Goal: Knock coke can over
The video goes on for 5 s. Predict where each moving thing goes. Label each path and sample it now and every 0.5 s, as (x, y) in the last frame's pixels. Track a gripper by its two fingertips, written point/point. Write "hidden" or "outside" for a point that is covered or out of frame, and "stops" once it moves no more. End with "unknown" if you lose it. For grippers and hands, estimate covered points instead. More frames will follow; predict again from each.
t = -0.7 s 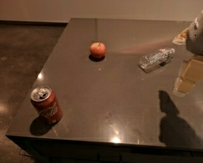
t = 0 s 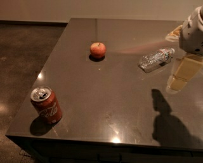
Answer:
robot gripper: (171, 92)/(167, 39) (154, 95)/(149, 42) (134, 101)/(131, 48) (113, 109)/(114, 55) (92, 118)/(99, 63) (75, 122)/(88, 66) (60, 128)/(75, 70) (45, 133)/(63, 74) (36, 131)/(55, 77) (33, 120)/(47, 83) (35, 110)/(45, 86)

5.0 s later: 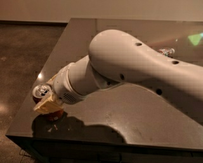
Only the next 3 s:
red coke can: (49, 103) (53, 93) (60, 86) (69, 80) (77, 74) (83, 75) (89, 76)
robot gripper: (35, 110)/(45, 86) (41, 99)/(49, 76) (49, 91)/(56, 71) (59, 86)/(64, 68) (69, 81)/(72, 66) (75, 82)/(77, 67) (82, 83)/(83, 68)

